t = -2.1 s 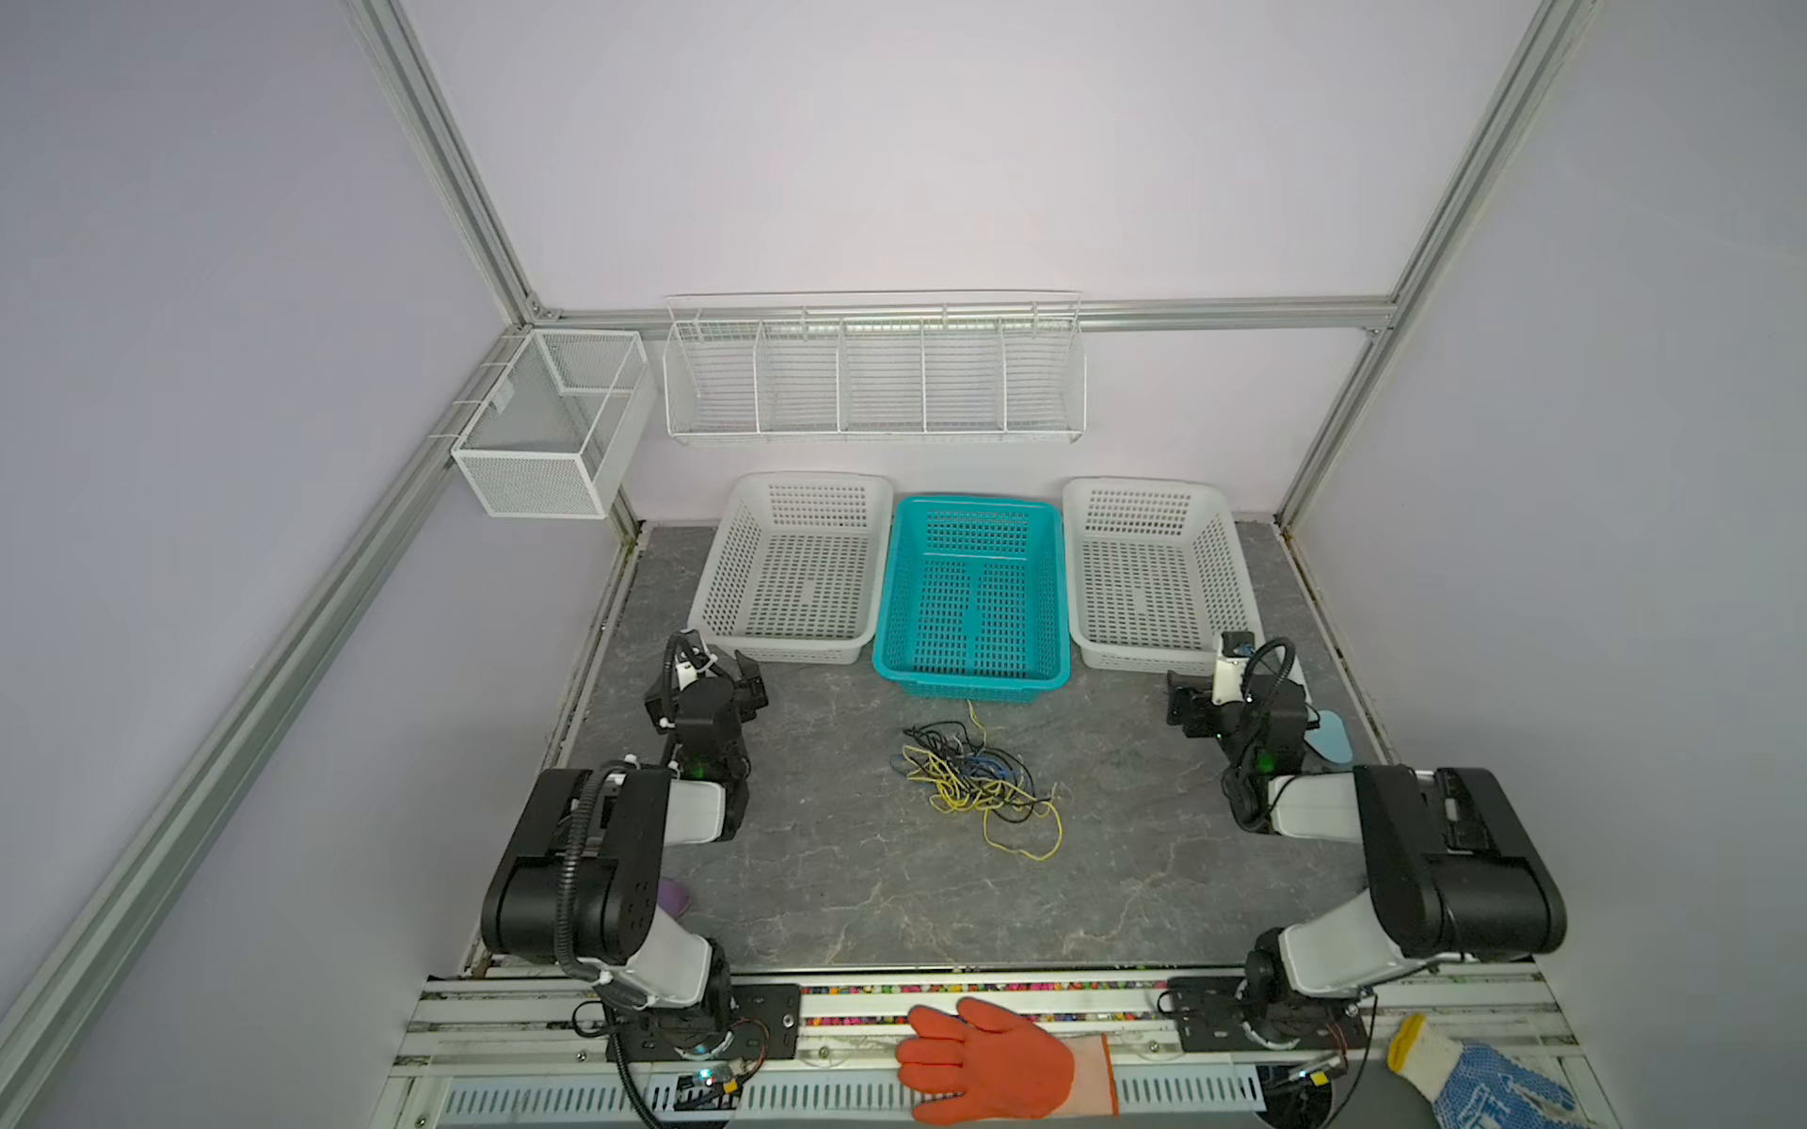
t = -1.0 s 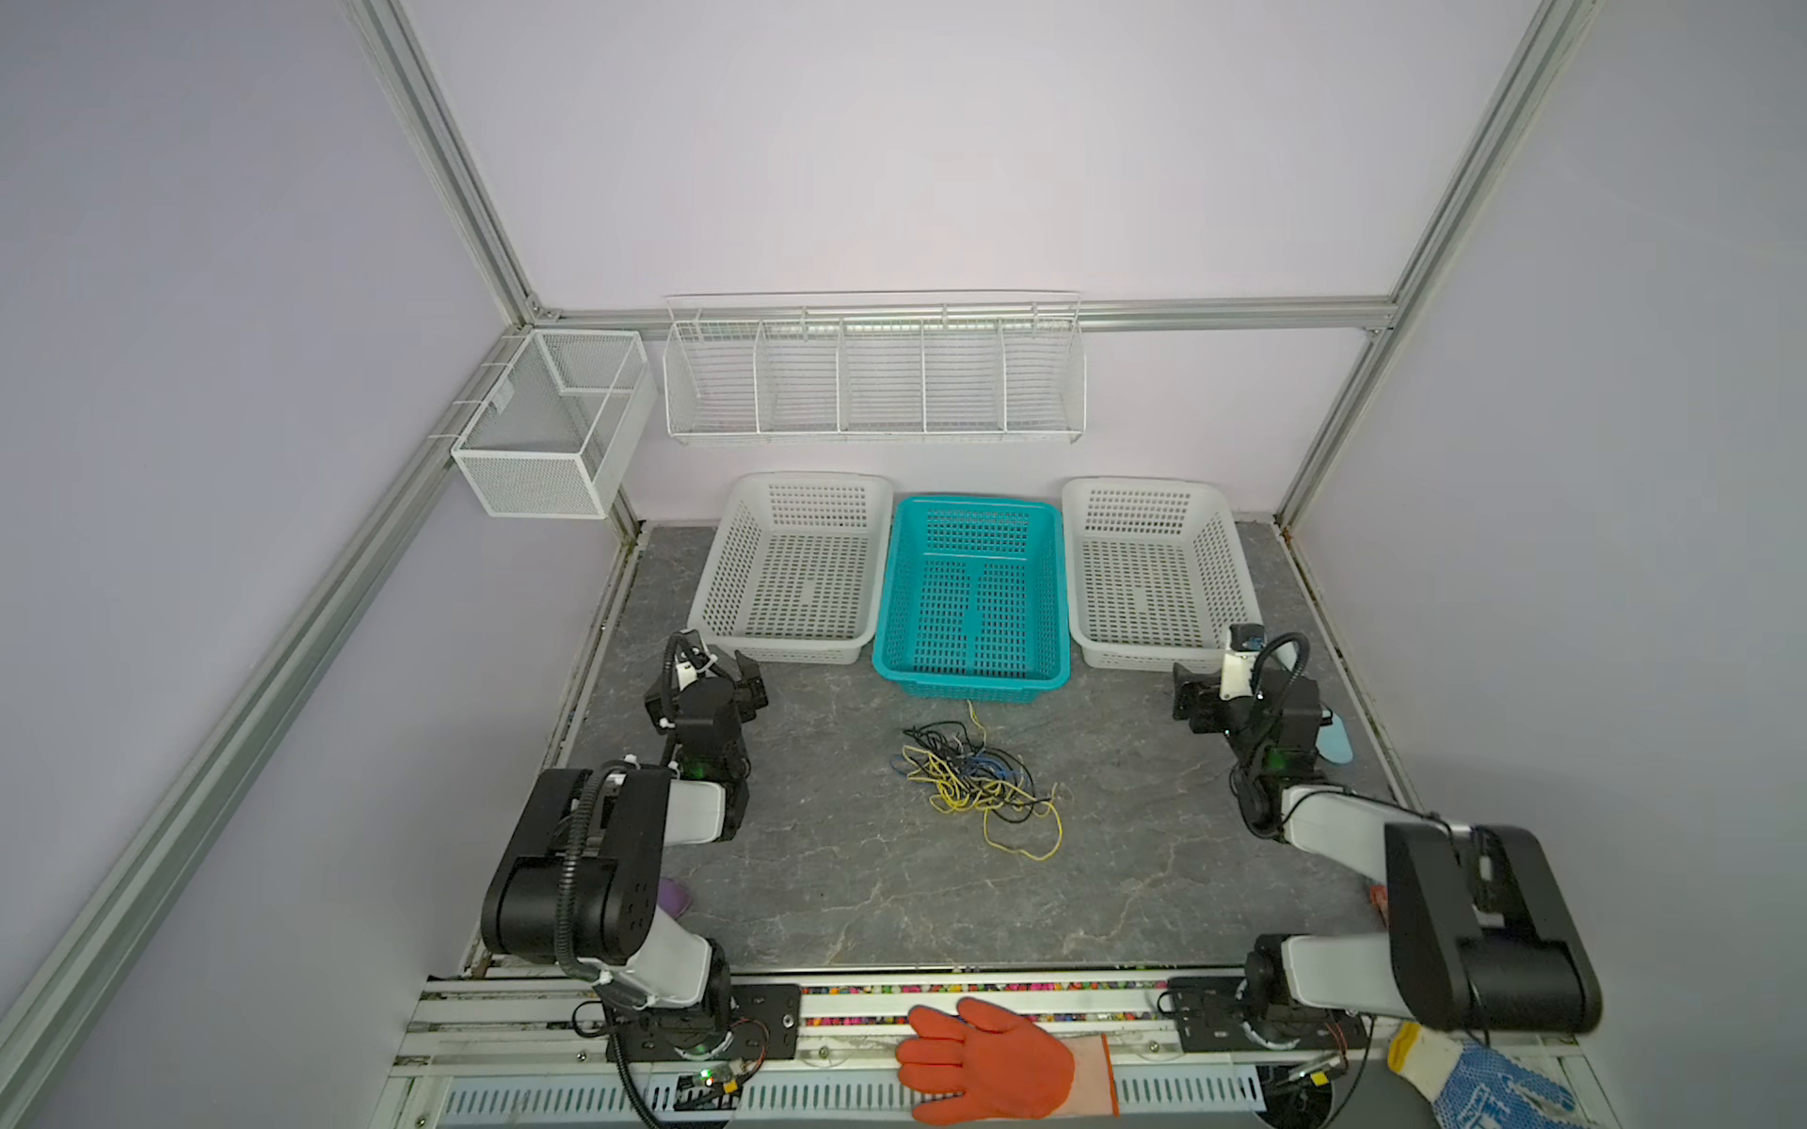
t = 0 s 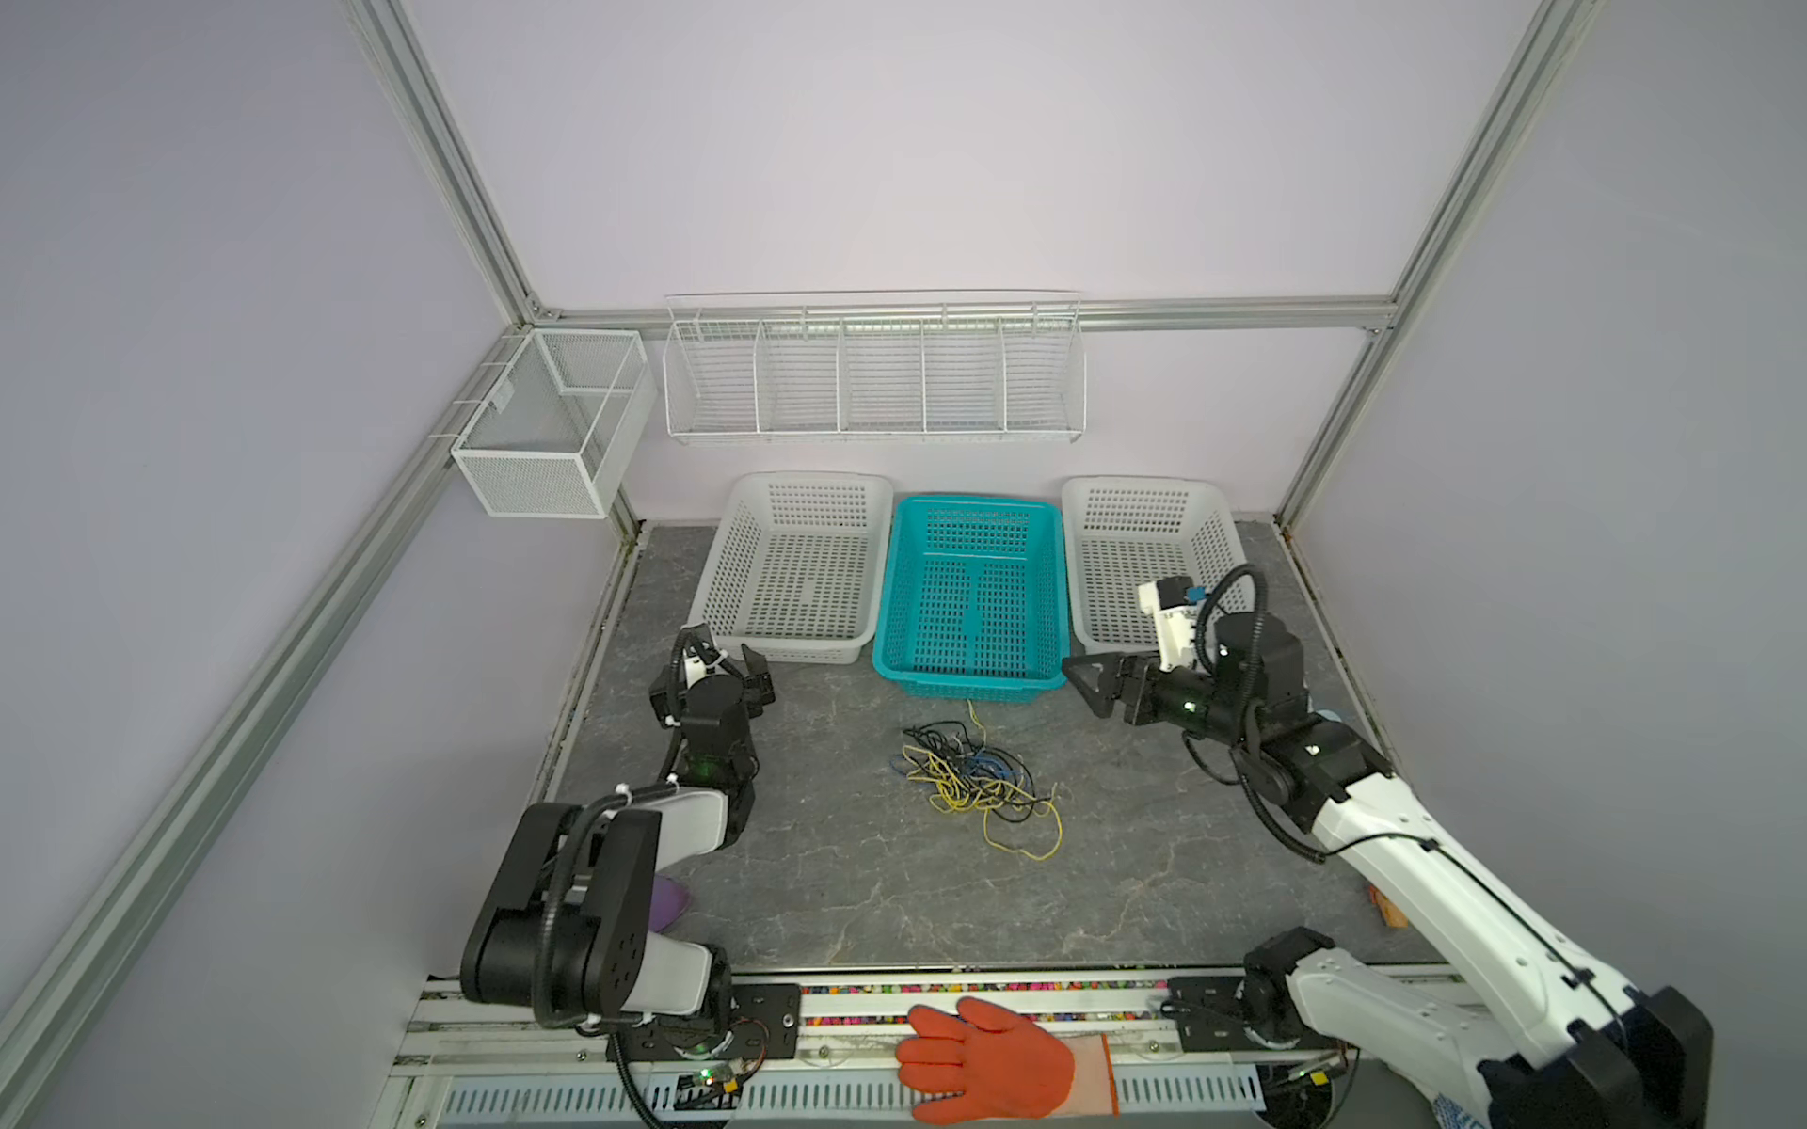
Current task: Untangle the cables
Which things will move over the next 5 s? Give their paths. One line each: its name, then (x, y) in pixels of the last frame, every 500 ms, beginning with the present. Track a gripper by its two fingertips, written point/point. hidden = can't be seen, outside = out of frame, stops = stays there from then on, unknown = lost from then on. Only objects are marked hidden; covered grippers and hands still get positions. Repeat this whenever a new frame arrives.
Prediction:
black cable: (974, 762) (973, 763) (969, 766) (959, 772) (947, 774) (943, 773) (949, 765) (954, 760) (956, 763) (956, 767) (941, 780)
black cable: (971, 768) (971, 769) (971, 772) (964, 781) (953, 787) (948, 787) (952, 779) (957, 780) (959, 785) (958, 789) (945, 801)
yellow cable: (982, 796) (981, 797) (977, 798) (963, 800) (956, 813) (952, 817) (954, 806) (957, 808) (957, 813) (954, 816) (936, 825)
blue cable: (982, 771) (982, 772) (980, 775) (968, 782) (960, 791) (957, 795) (965, 792) (969, 791) (970, 796) (969, 800) (956, 811)
left gripper: (678, 641)/(748, 646) (714, 623)/(766, 645) (789, 660)/(800, 710) (844, 717)/(854, 761) (876, 750)/(890, 790) (897, 770)/(913, 805) (902, 768)/(916, 801) (915, 760)/(926, 794) (920, 768)/(926, 804) (920, 776)/(923, 811) (905, 791)/(908, 820)
right gripper: (1065, 663)/(1101, 711) (986, 738)/(1022, 781) (945, 740)/(979, 789) (944, 746)/(975, 795) (945, 758)/(969, 799) (948, 762)/(968, 793) (955, 754)/(972, 773) (962, 753)/(976, 767) (959, 746)/(971, 760) stops

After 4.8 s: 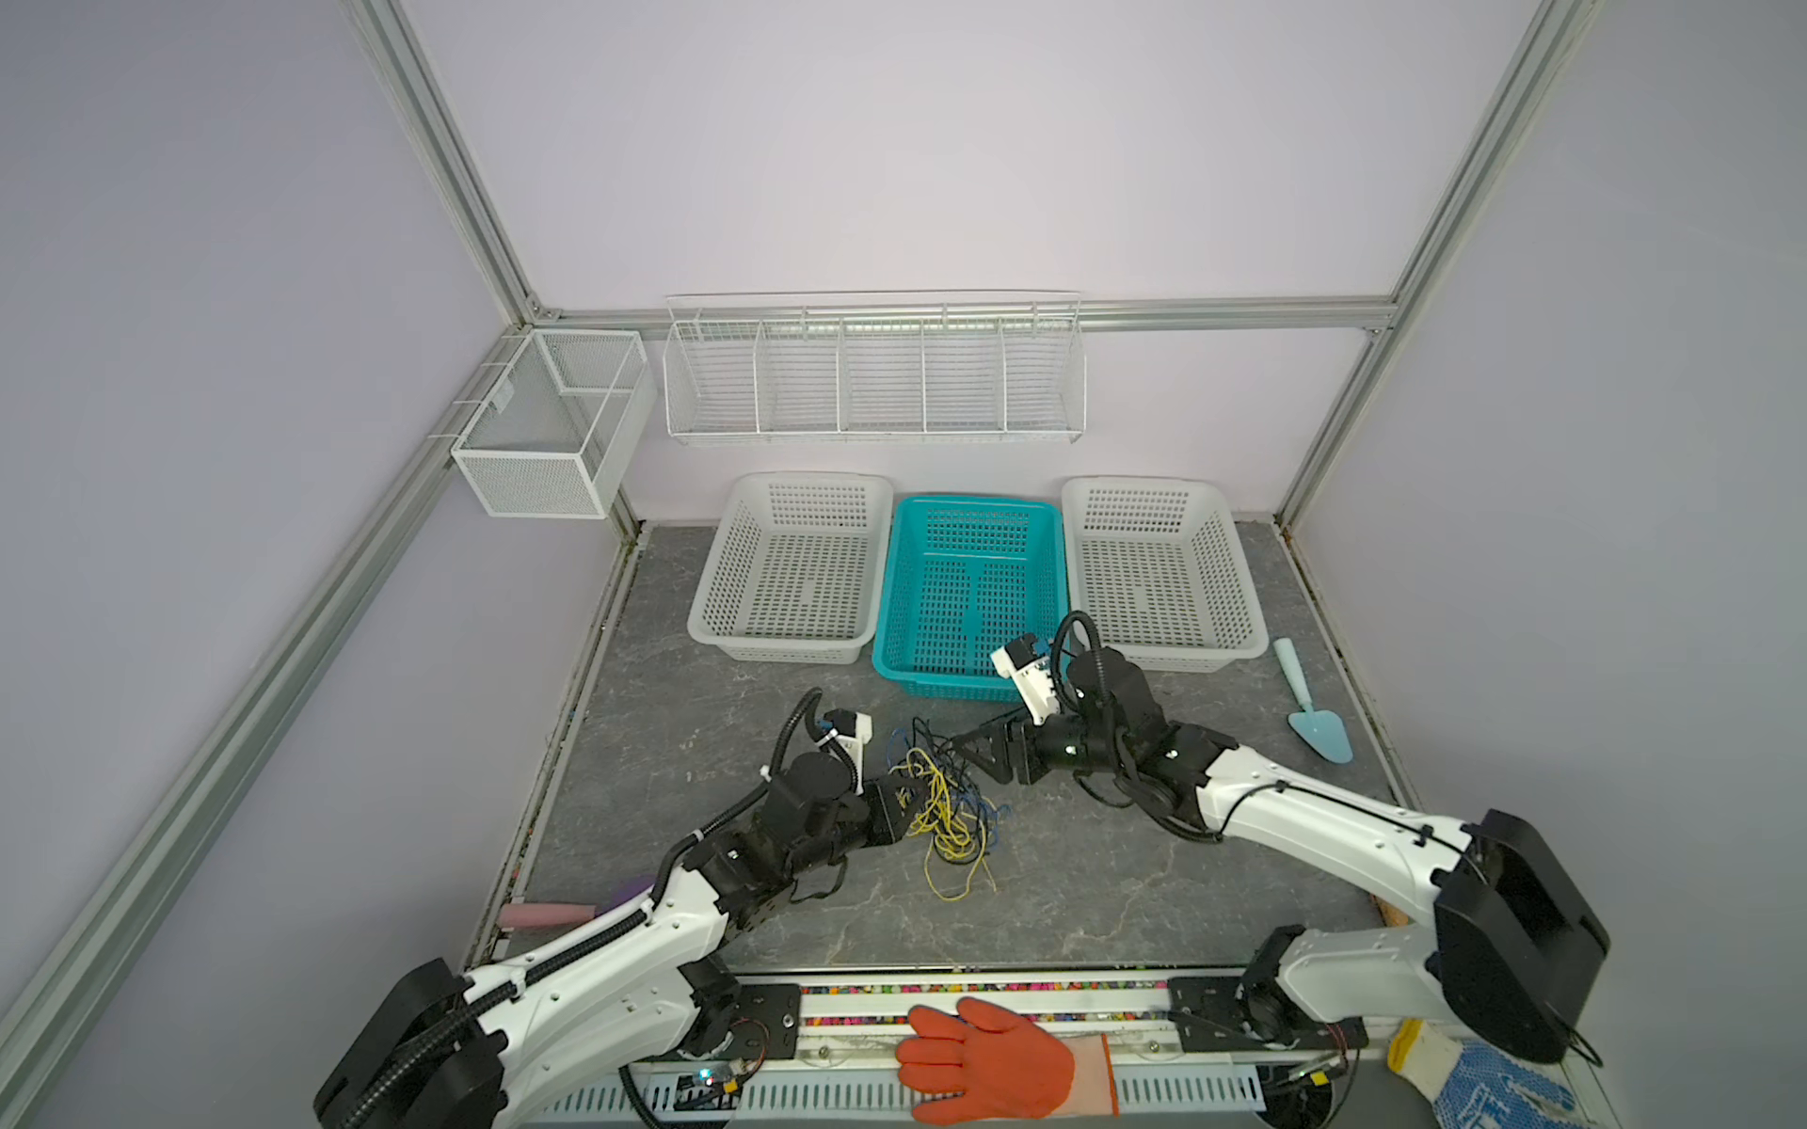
black cable: (952, 773) (926, 790) (926, 792) (929, 783) (943, 754) (992, 721) (1005, 742) (984, 778) (968, 783) stops
right gripper: (949, 739)/(963, 754) (946, 742)/(991, 779) (934, 754)/(957, 773) (949, 739)/(960, 749) (996, 692)/(1005, 702) (1090, 623)/(1097, 634) (1104, 659)/(1111, 671) (1062, 748)/(1081, 772) (1007, 787)/(1039, 818) (964, 784)/(989, 808) (971, 767)/(981, 790)

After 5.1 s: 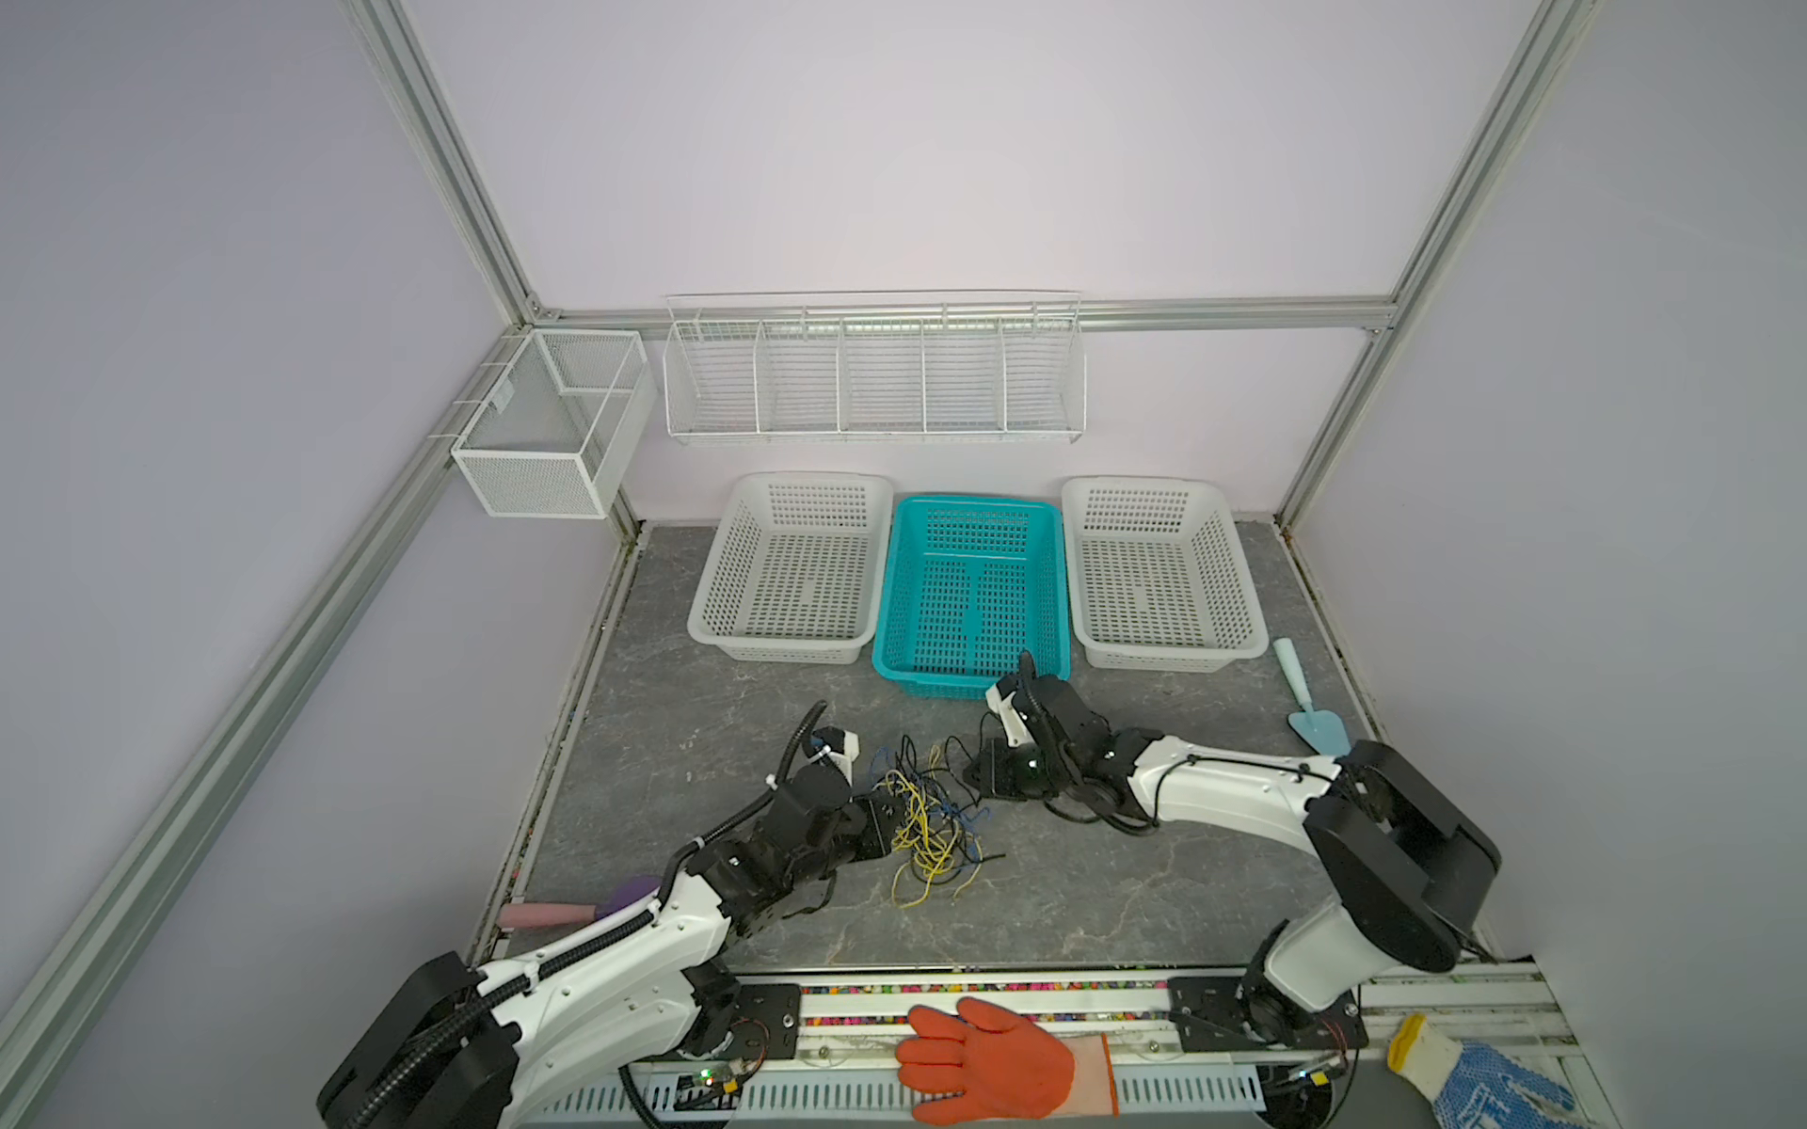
black cable: (957, 779) (994, 759) (1068, 734) (1148, 709) (1233, 702) (1225, 726) (1042, 778) (991, 793) (975, 800) stops
black cable: (918, 776) (925, 771) (936, 768) stops
right gripper: (977, 762)/(982, 785) (1024, 720)/(1037, 742) (1119, 677)/(1132, 700) (1222, 635)/(1234, 658) (1327, 623)/(1337, 645) (1312, 659)/(1322, 677) (1091, 750)/(1112, 769) (994, 790)/(1033, 823) (965, 821)/(999, 860) (984, 827)/(1011, 866) (980, 827)/(1003, 865)

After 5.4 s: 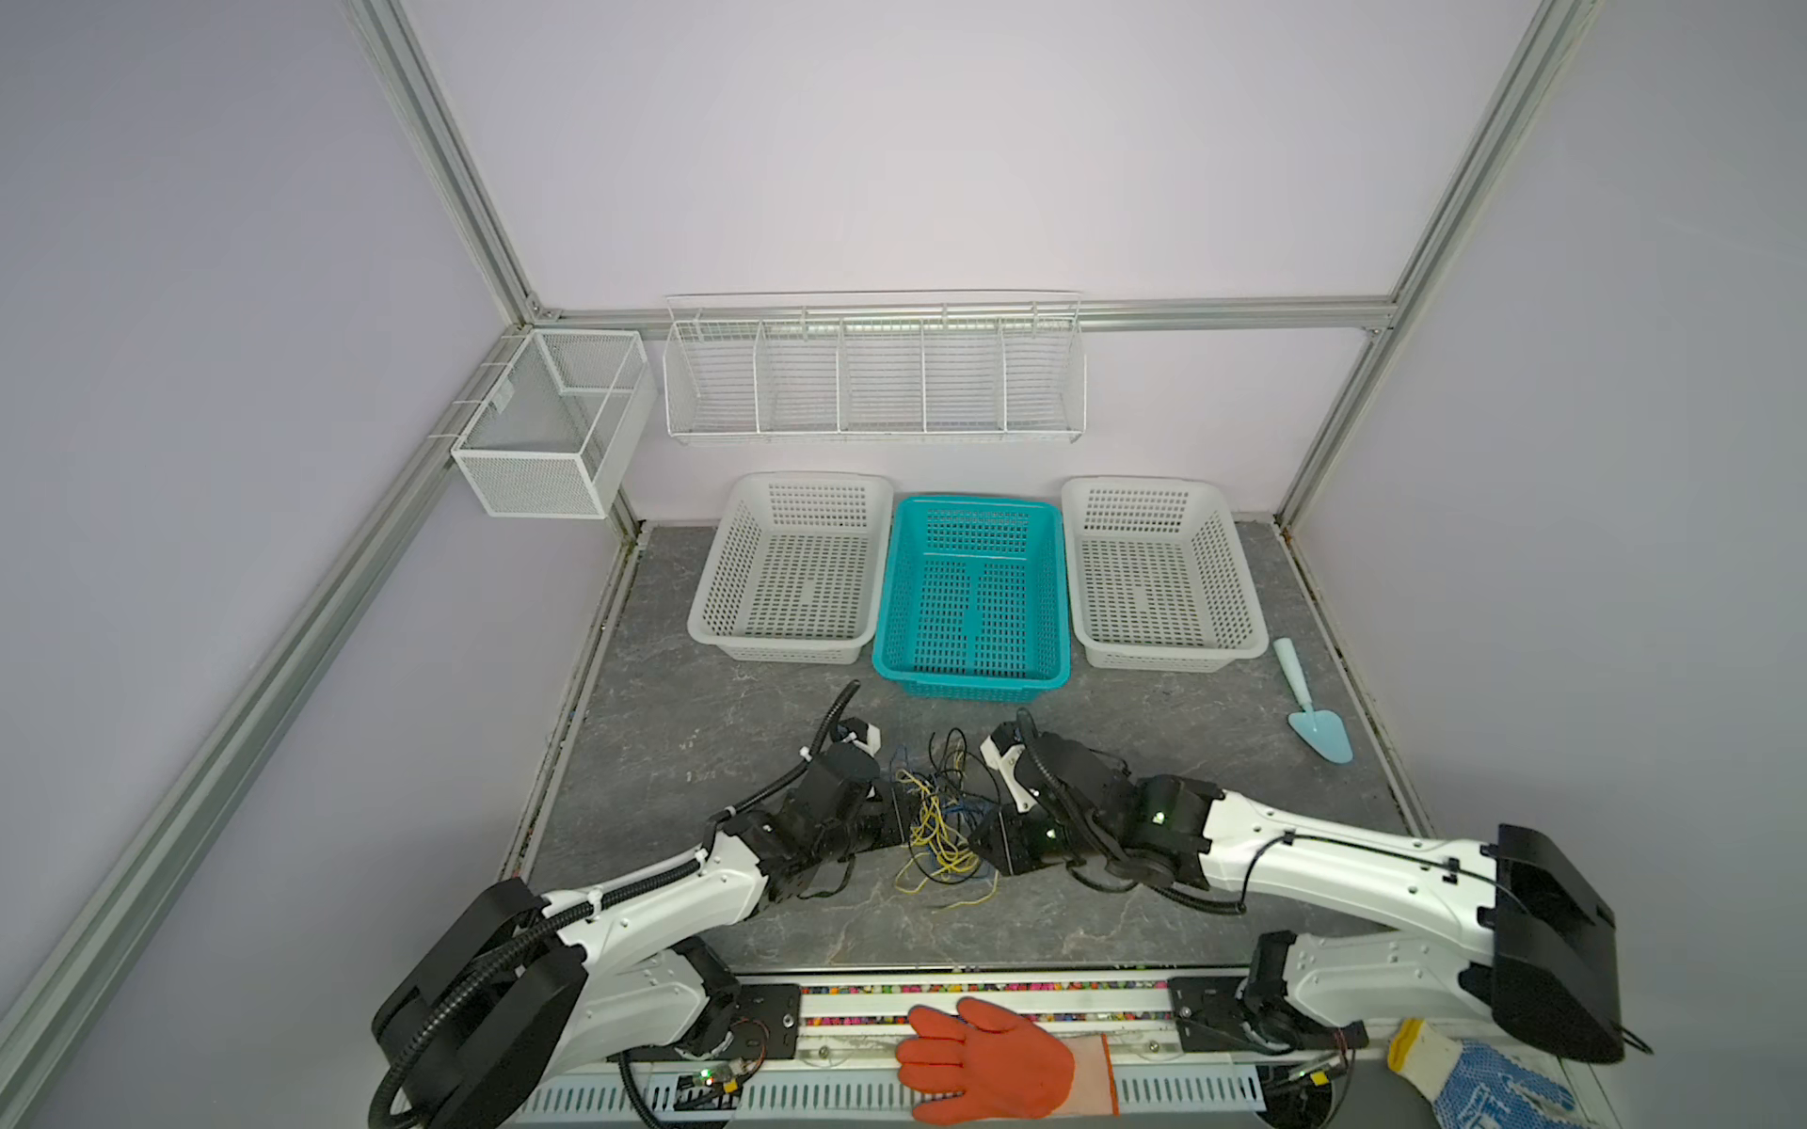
black cable: (980, 804) (988, 807) (1050, 768) (1087, 762) (1074, 790) (1073, 799) (1064, 794) (1061, 791) (1068, 789) (1092, 756) (1146, 678)
right gripper: (977, 827)/(997, 864) (1002, 821)/(1014, 838) (1098, 737)/(1107, 751) (1141, 684)/(1149, 698) (1097, 752)/(1108, 792) (1061, 768)/(1075, 810) (1048, 773)/(1063, 812) (1044, 776)/(1057, 812) (1062, 763)/(1072, 795) (1120, 675)/(1129, 703) (1208, 503)/(1216, 526)

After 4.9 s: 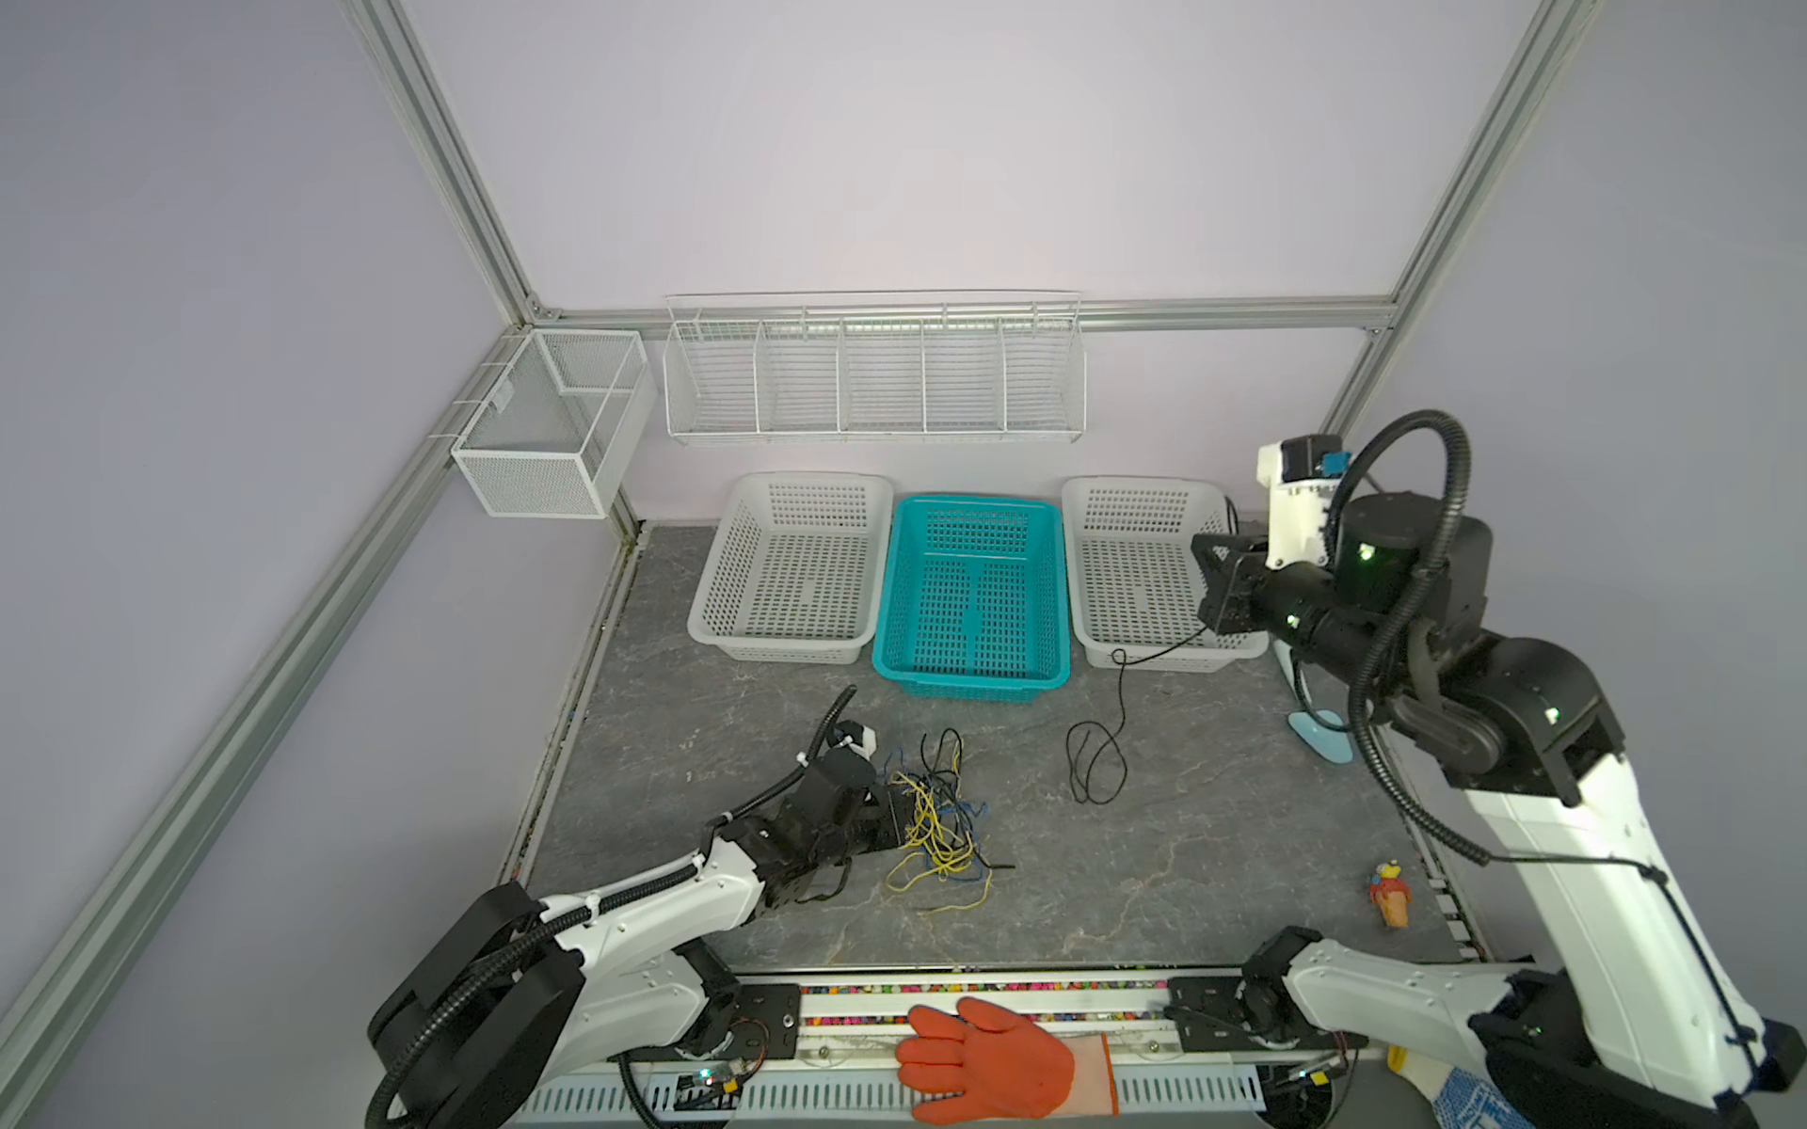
black cable: (1129, 706) (1211, 579) (1213, 517) (1182, 534) (1141, 587) (1122, 582) stops
black cable: (954, 810) (954, 810) (956, 810) (957, 810) (957, 810) (960, 805) (968, 798) (971, 798) (970, 800) (988, 783) (1020, 752)
right gripper: (1192, 539)/(1203, 562) (1273, 372)/(1282, 398) (1283, 314)/(1290, 339) (1239, 377)/(1246, 399) (1173, 499)/(1182, 516) (1143, 531)/(1167, 559) (1040, 682)/(1081, 710) (978, 760)/(1021, 785) (962, 772)/(992, 791) (1008, 748)/(1026, 765) (1087, 706)/(1100, 723)

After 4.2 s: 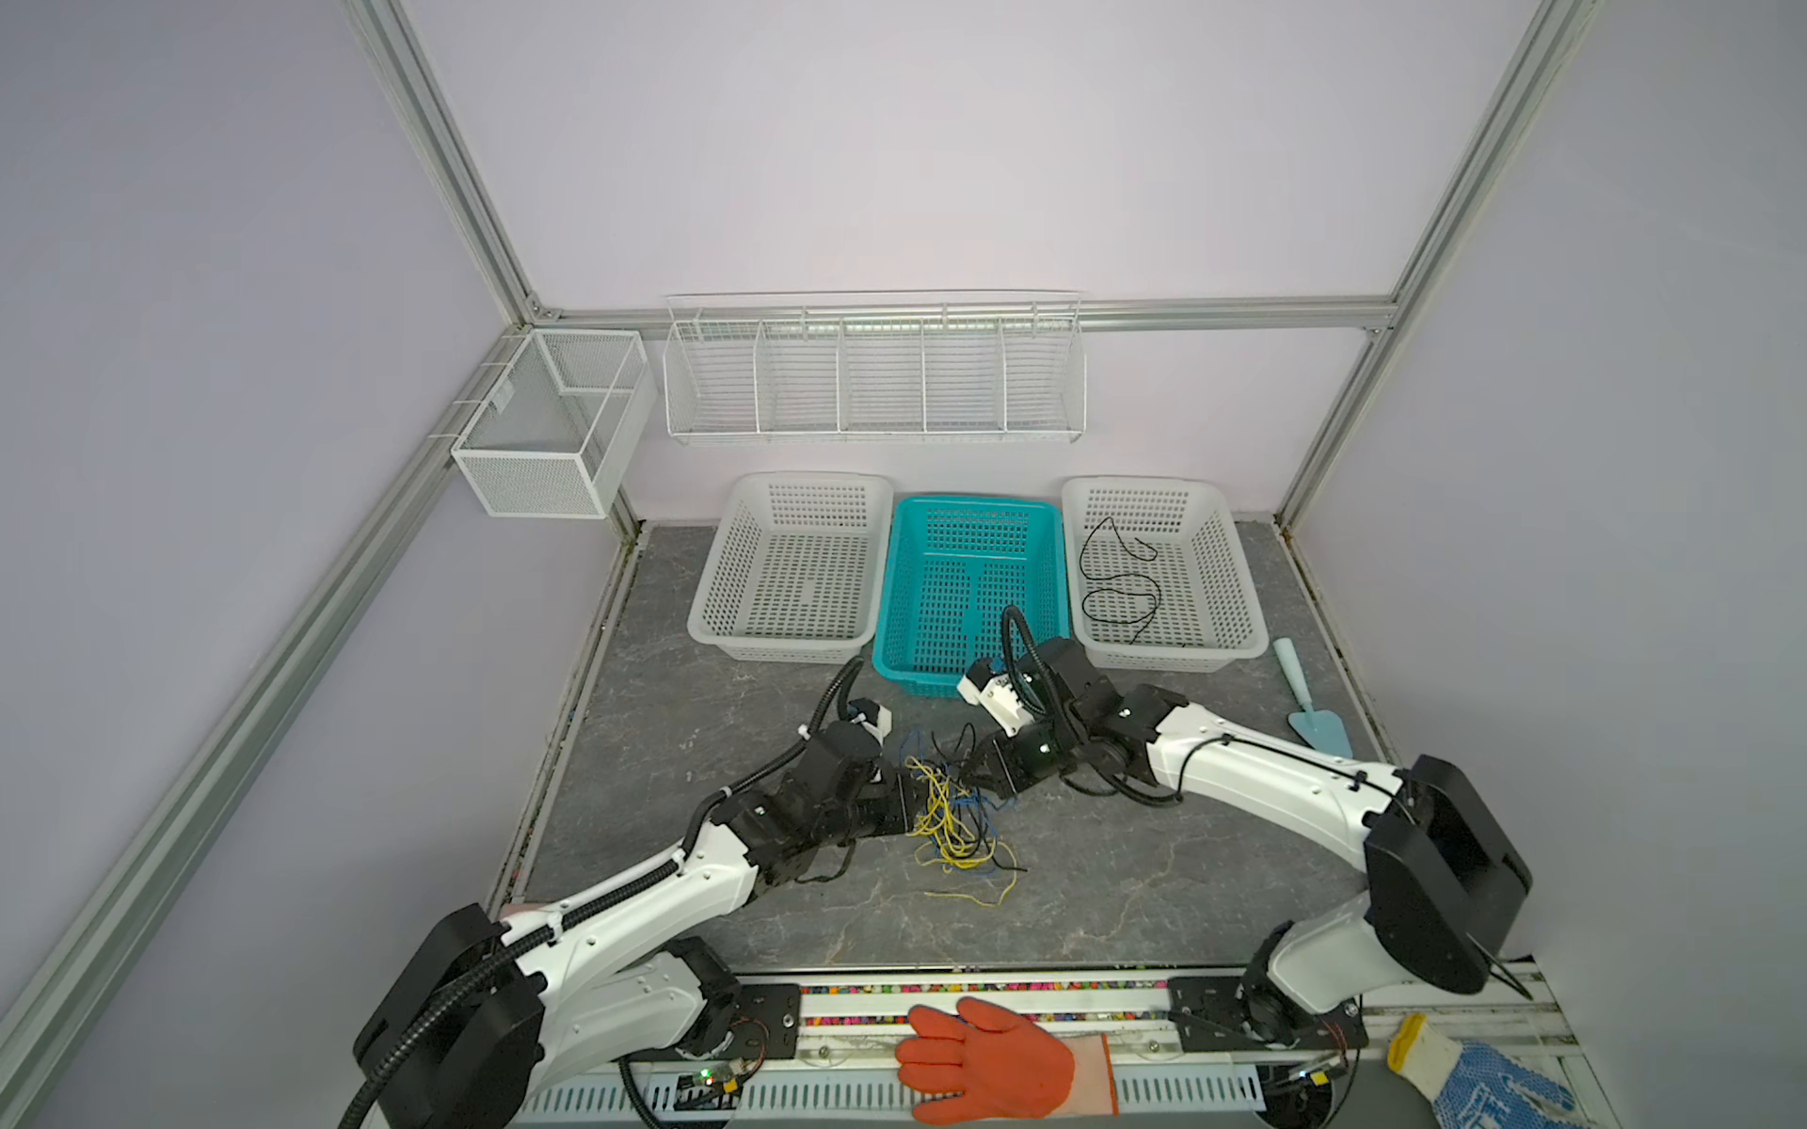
black cable: (968, 802) (1000, 771) (1033, 740) (1084, 713) (1129, 683) (1077, 741) (1100, 695) (1194, 578) (1187, 486) (1265, 498) (1197, 565)
right gripper: (960, 773)/(982, 790) (1039, 731)/(1056, 748) (1119, 689)/(1129, 706) (1229, 654)/(1238, 669) (1326, 637)/(1333, 654) (1190, 675)/(1199, 692) (1199, 608)/(1208, 625) (1258, 464)/(1266, 481) (1299, 352)/(1300, 371) (1278, 384)/(1288, 401) (1221, 468)/(1232, 485)

